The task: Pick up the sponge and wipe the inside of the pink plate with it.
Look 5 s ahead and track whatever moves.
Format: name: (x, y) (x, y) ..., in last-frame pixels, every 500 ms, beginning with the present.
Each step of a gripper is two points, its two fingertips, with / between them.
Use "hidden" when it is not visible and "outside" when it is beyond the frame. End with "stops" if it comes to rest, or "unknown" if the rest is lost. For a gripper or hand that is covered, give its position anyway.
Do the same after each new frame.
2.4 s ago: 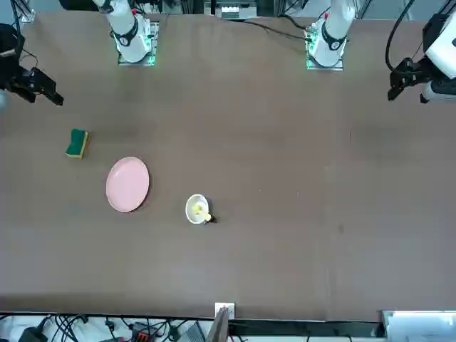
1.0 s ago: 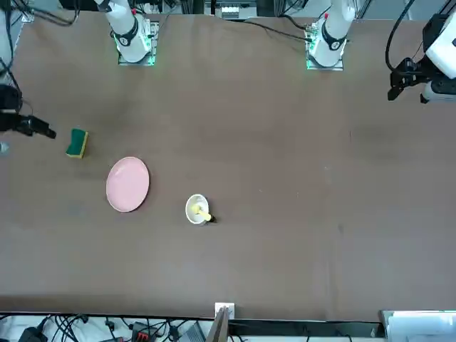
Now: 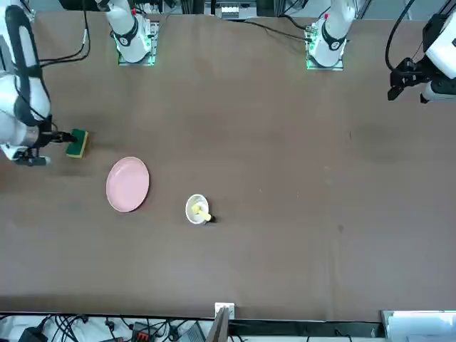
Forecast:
green and yellow sponge: (77, 143) (77, 143) (77, 143) (77, 143) (77, 143) (77, 143) (77, 143) (77, 143) (77, 146) (77, 153) (99, 166)
left gripper: (77, 139)/(72, 140) (79, 135)/(74, 137) (81, 134)/(76, 136) (83, 138)/(79, 140) (84, 140)/(80, 143) (84, 141)/(80, 144) (85, 143)/(81, 146) (85, 144)/(81, 148) (82, 145)/(79, 150) (83, 152)/(79, 155) (104, 166)/(100, 170)

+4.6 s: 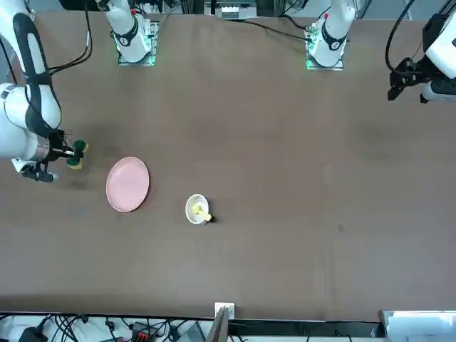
green and yellow sponge: (77, 155) (106, 170) (124, 177) (125, 175) (124, 177) (121, 183) (124, 190) (131, 190) (138, 179) (132, 174) (123, 172)
left gripper: (83, 153)/(79, 157) (111, 170)/(108, 175) (129, 179)/(125, 186) (130, 176)/(126, 183) (129, 178)/(125, 185) (126, 184)/(122, 191) (129, 192)/(125, 199) (137, 193)/(133, 201) (143, 185)/(140, 193) (137, 181)/(133, 188) (127, 178)/(123, 186)

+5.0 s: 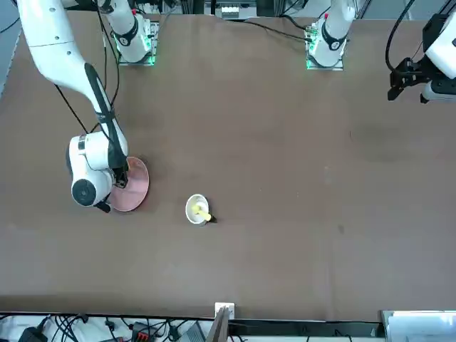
green and yellow sponge: (123, 172) (118, 179) (128, 188) (138, 185) (138, 174) (129, 169) (123, 171) (120, 179) (118, 182) (94, 160) (85, 143)
left gripper: (127, 178)/(123, 186) (125, 184)/(121, 191) (133, 194)/(130, 202) (142, 191)/(138, 199) (142, 181)/(139, 188) (134, 175)/(130, 182) (128, 177)/(125, 185) (125, 185)/(122, 192) (123, 187)/(120, 194) (101, 165)/(97, 174) (91, 146)/(87, 155)

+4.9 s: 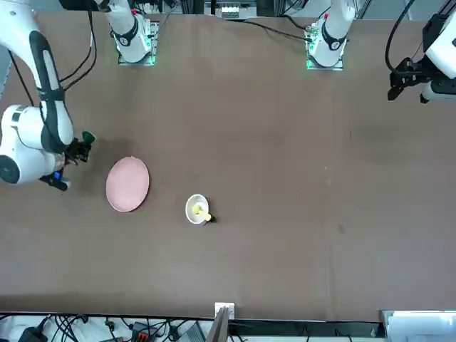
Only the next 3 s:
green and yellow sponge: (84, 145) (89, 135) (90, 133) stops
left gripper: (90, 149)/(85, 159) (94, 135)/(90, 144) (90, 135)/(86, 142) (87, 134)/(82, 140) (73, 136)/(68, 140) (56, 125)/(28, 122) (51, 110)/(19, 109)

